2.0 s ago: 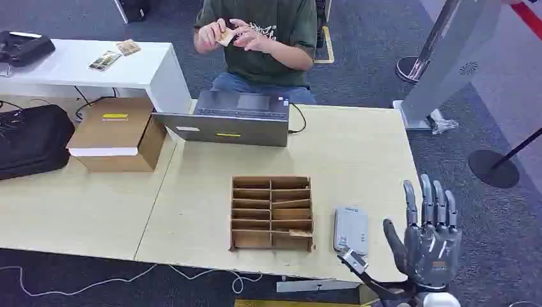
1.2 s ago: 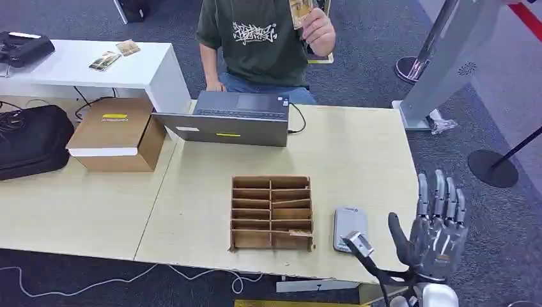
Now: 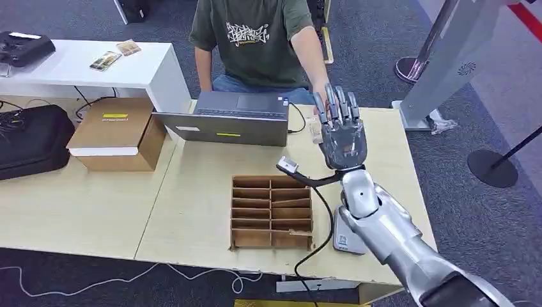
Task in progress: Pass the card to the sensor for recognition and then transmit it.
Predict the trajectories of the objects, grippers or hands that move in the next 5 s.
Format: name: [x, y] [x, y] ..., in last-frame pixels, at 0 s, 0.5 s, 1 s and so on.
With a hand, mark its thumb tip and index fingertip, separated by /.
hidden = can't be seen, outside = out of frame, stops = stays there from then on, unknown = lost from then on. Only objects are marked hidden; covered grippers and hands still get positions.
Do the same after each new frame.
yellow picture card: [319, 130] [315, 130] [313, 127] [312, 126] hidden hidden [315, 119] [339, 144] [368, 181] [375, 202] [372, 216]
robot hand: [322, 140]/[317, 94] [318, 134]/[307, 87] [316, 132]/[303, 87] [315, 128]/[305, 97] [315, 123]/[308, 113] [317, 123]/[311, 113] [324, 122]/[324, 113] [349, 147]/[351, 137] [379, 183]/[382, 174] [386, 205]/[390, 196] [383, 218]/[388, 210]
human hand on the right: [320, 117]/[329, 119] [315, 116]/[324, 118] [313, 114]/[322, 116] [313, 111]/[322, 113] [313, 109]/[323, 111] [307, 82]/[316, 83] [292, 15]/[297, 14] outside outside outside [297, 98]/[304, 102]

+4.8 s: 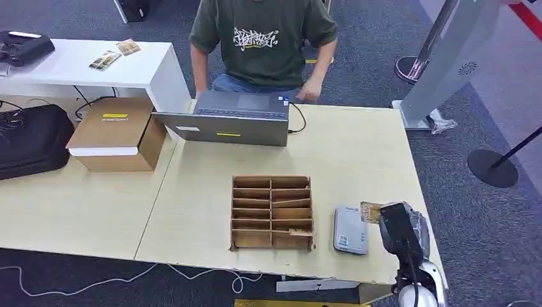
yellow picture card: [375, 213] [366, 220] [357, 226] [348, 226] [342, 226] [354, 227] [357, 229] [353, 230] [350, 226] [363, 212] [403, 198]
robot hand: [386, 215]/[391, 207] [378, 222]/[382, 214] [369, 229]/[373, 220] [358, 227]/[362, 218] [352, 226]/[356, 216] [364, 227]/[368, 217] [368, 229]/[372, 219] [364, 230]/[369, 220] [361, 227]/[367, 216] [374, 213]/[379, 204] [408, 203]/[413, 195]

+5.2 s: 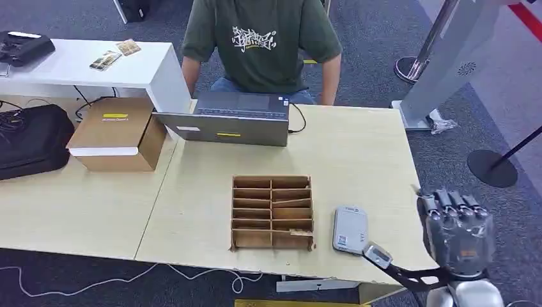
yellow picture card: [423, 197] [473, 134] hidden hidden hidden hidden [260, 54] [154, 56] stops
robot hand: [422, 202]/[427, 196] [474, 137]/[486, 133] [371, 88]/[375, 78] [321, 67]/[320, 54] [316, 71]/[314, 58] [311, 72]/[309, 56] [310, 71]/[306, 36] [328, 74]/[327, 33] [360, 80]/[377, 27] [392, 100]/[424, 48] [433, 153]/[458, 112]
human hand on the right: outside [315, 86]/[319, 92] [314, 97]/[319, 105] [311, 93]/[318, 100] [308, 79]/[314, 86] [302, 68]/[305, 73] [263, 55]/[254, 59] [190, 57]/[185, 68] [284, 94]/[288, 101] outside outside

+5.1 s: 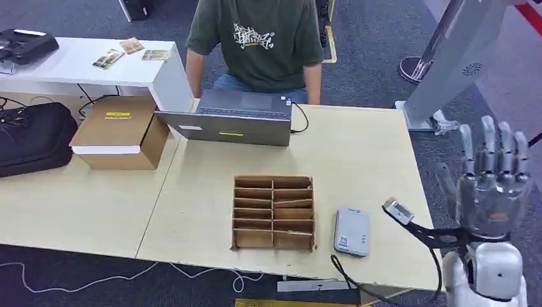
robot hand: [441, 165]/[465, 126] [448, 206]/[483, 168] [420, 223]/[450, 182] [335, 221]/[366, 173] [306, 238]/[319, 185] [297, 251]/[304, 196] [286, 252]/[289, 198] [283, 250]/[286, 199] [288, 251]/[291, 202] [296, 250]/[296, 202] [301, 249]/[298, 202]

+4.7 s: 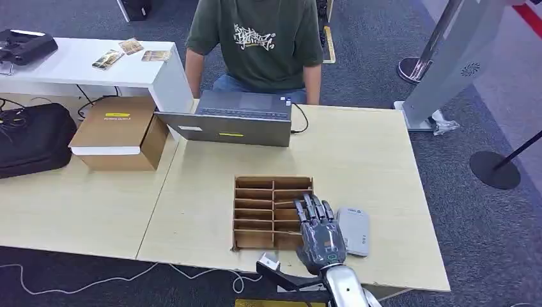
yellow picture card: [301, 232] [301, 232] [301, 232] [301, 232] [301, 232] [302, 234] [303, 235] [318, 224] [366, 203] [418, 198] [419, 185]
robot hand: [299, 249]/[297, 202] [302, 249]/[298, 202] [305, 252]/[301, 204] [307, 254]/[303, 205] [309, 256]/[306, 207] [312, 246]/[309, 220] [314, 239]/[312, 228] [329, 225]/[327, 215] [379, 205]/[379, 195] [430, 206]/[433, 195] [431, 194]/[434, 183]
human hand on the right: outside outside outside outside outside outside outside outside outside [332, 106]/[333, 113] [320, 125]/[320, 131]

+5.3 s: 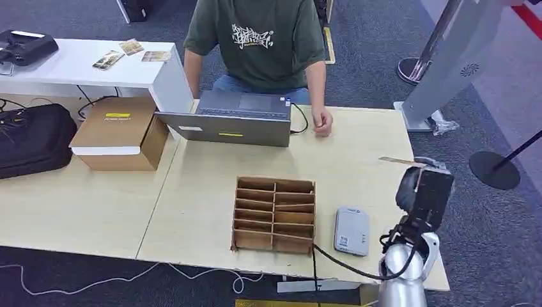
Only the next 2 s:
yellow picture card: [402, 162] [346, 86] [330, 68] stops
robot hand: [415, 170]/[418, 159] [360, 90]/[363, 80] [343, 71]/[346, 62] stops
human hand on the right: [318, 125]/[318, 131] [337, 85]/[331, 97] [328, 65]/[324, 73] [330, 65]/[327, 73] [331, 65]/[329, 74]

